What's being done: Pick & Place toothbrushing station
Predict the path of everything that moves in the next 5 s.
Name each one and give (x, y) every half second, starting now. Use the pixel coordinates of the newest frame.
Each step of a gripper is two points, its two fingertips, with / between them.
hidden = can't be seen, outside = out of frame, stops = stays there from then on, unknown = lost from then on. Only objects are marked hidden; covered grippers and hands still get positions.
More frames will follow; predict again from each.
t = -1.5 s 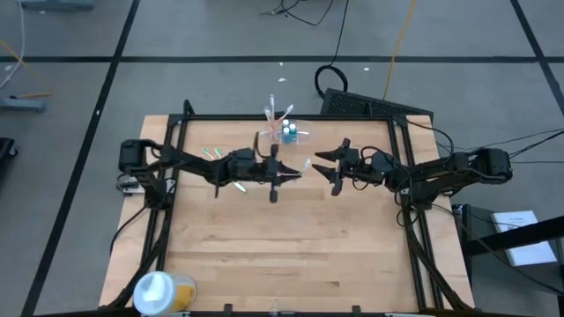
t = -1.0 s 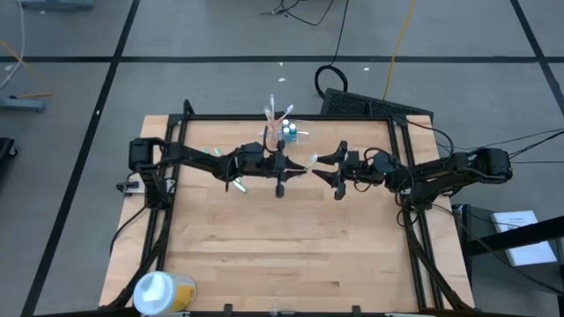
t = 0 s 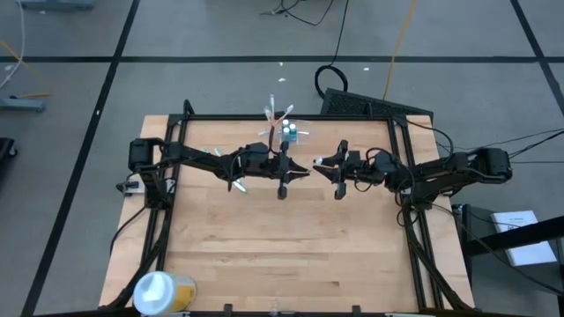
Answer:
pale orange toothbrush: (312, 167) (312, 159) (311, 151) (310, 128) (307, 118) (305, 122) (305, 124) (297, 123) stops
robot's left gripper: (309, 172)/(309, 174) (309, 169)/(309, 171) (295, 150)/(297, 162) (280, 139)/(283, 152) (267, 127)/(273, 137) (267, 128)/(272, 138) (267, 128)/(272, 139) (267, 129)/(272, 139) (244, 133)/(252, 141) (218, 149)/(229, 152) (215, 154)/(227, 156)
robot's right gripper: (313, 166)/(313, 161) (312, 164)/(312, 163) (312, 160)/(312, 160) (312, 119)/(312, 119) (302, 112)/(303, 112) (302, 120)/(302, 119) (303, 120)/(304, 119) (300, 122)/(305, 117) (303, 138)/(306, 132) (307, 153)/(309, 146) (307, 153)/(308, 146)

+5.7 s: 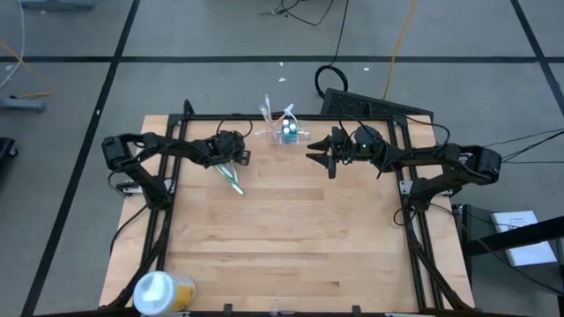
green and white toothbrush: (232, 164) (232, 164) (241, 164) (263, 159) (279, 159) (288, 163) (295, 167) (292, 163) (293, 168) (293, 166) (293, 163)
green and white toothbrush: (228, 178) (214, 185) (206, 191) stops
robot's left gripper: (229, 153)/(240, 155) (235, 156)/(237, 156) (246, 152)/(246, 152) (274, 146)/(274, 146) (285, 151)/(285, 151) (304, 160)/(304, 160) (305, 159)/(305, 159) (301, 155)/(301, 155) (301, 161)/(301, 161) (302, 162)/(302, 163) (296, 153)/(297, 154)
robot's right gripper: (306, 154)/(307, 147) (306, 154)/(307, 147) (306, 154)/(307, 147) (306, 155)/(307, 147) (299, 166)/(300, 155) (292, 167)/(293, 156) (292, 166)/(292, 159) (292, 167)/(292, 158) (292, 165)/(292, 158) (293, 168)/(293, 167) (293, 161)/(293, 160)

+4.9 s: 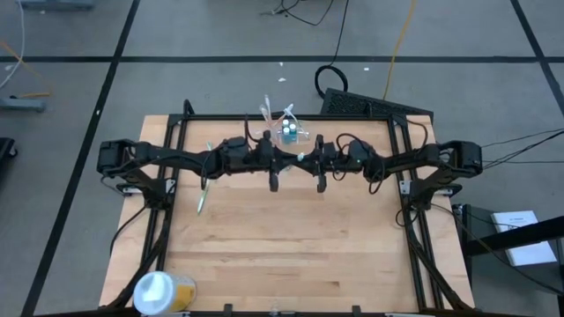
green and white toothbrush: (293, 164) (291, 154) (301, 122) stops
robot's left gripper: (299, 156)/(299, 157) (286, 141)/(289, 151) (276, 137)/(281, 147) (278, 139)/(283, 149) (278, 139)/(282, 149) (278, 138)/(283, 148) (247, 135)/(254, 142) (208, 148)/(218, 150) (205, 147)/(215, 148) (209, 146)/(218, 147) (218, 151)/(221, 151)
robot's right gripper: (293, 163)/(293, 162) (290, 157)/(290, 156) (297, 115)/(297, 114) (303, 113)/(303, 113) (300, 118)/(301, 117) (302, 120)/(306, 116) (308, 142)/(311, 135) (315, 146)/(317, 139) stops

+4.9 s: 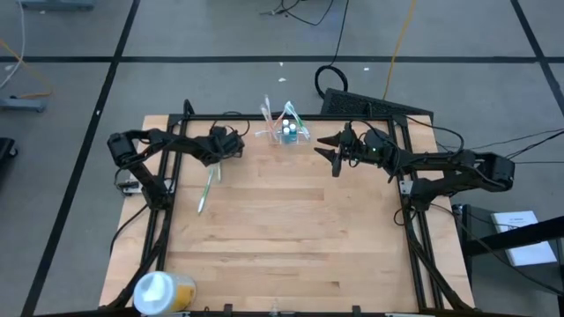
green and white toothbrush: (219, 162) (218, 163) (218, 164) (223, 163) (239, 160) (260, 160) (281, 160) (285, 162) (290, 163) stops
robot's left gripper: (218, 150)/(221, 151) (216, 152)/(222, 153) (213, 155)/(221, 157) (221, 154)/(222, 154) (250, 140)/(251, 140) (280, 136)/(281, 136) (292, 148)/(292, 149) (295, 153)/(295, 154) (299, 155)/(299, 156) stops
robot's right gripper: (314, 148)/(317, 140) (314, 148)/(317, 140) (314, 147)/(317, 140) (314, 147)/(317, 140) (314, 147)/(317, 140) (309, 152)/(311, 144) (293, 163)/(293, 155) (292, 163)/(292, 155) (290, 166)/(290, 157) stops

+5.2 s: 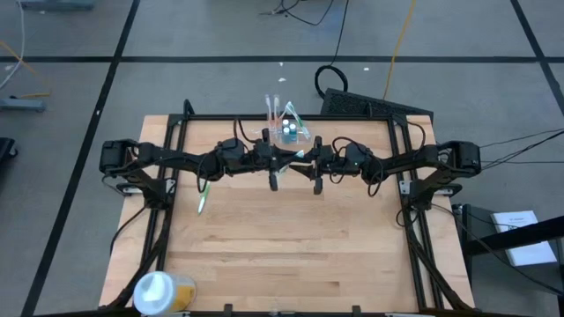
green and white toothbrush: (290, 164) (291, 167) (291, 168) (292, 157) (301, 127) (305, 116) stops
robot's left gripper: (300, 156)/(300, 156) (300, 161)/(300, 161) (299, 159)/(300, 162) (288, 148)/(290, 163) (280, 144)/(285, 159) (279, 140)/(285, 153) (279, 140)/(285, 153) (279, 140)/(285, 153) (267, 145)/(274, 157) (210, 168)/(223, 174) (203, 171)/(217, 175)
robot's right gripper: (290, 165)/(290, 160) (290, 164)/(290, 161) (290, 164)/(290, 163) (292, 157)/(292, 157) (298, 117)/(298, 116) (306, 108)/(306, 108) (303, 120)/(303, 119) (303, 124)/(305, 122) (307, 122)/(312, 114) (309, 144)/(312, 135) (309, 155)/(311, 145)

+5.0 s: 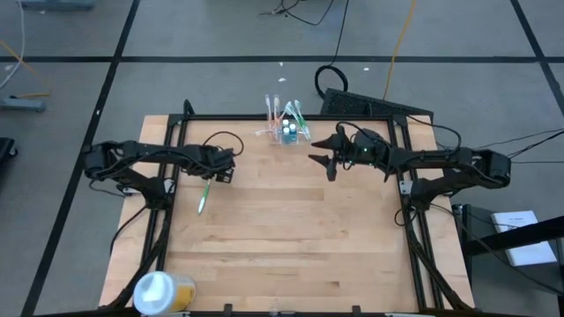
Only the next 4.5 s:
green and white toothbrush: (205, 192) (206, 192) (215, 189) (244, 172) (284, 156) (290, 163) (293, 165) (293, 164) (295, 156) (298, 130)
robot's left gripper: (203, 171)/(217, 175) (208, 173)/(216, 175) (212, 173)/(214, 173) (254, 152)/(255, 152) (292, 140)/(292, 141) (300, 152)/(300, 154) (299, 151)/(299, 153) (297, 147)/(299, 151) (290, 135)/(296, 152) (273, 124)/(280, 141)
robot's right gripper: (309, 155)/(311, 145) (308, 155)/(311, 145) (308, 155)/(311, 145) (308, 155)/(311, 145) (302, 161)/(304, 150) (292, 161)/(293, 151) (292, 158)/(292, 157) (292, 160)/(292, 159) (295, 150)/(295, 150) (299, 109)/(299, 108)

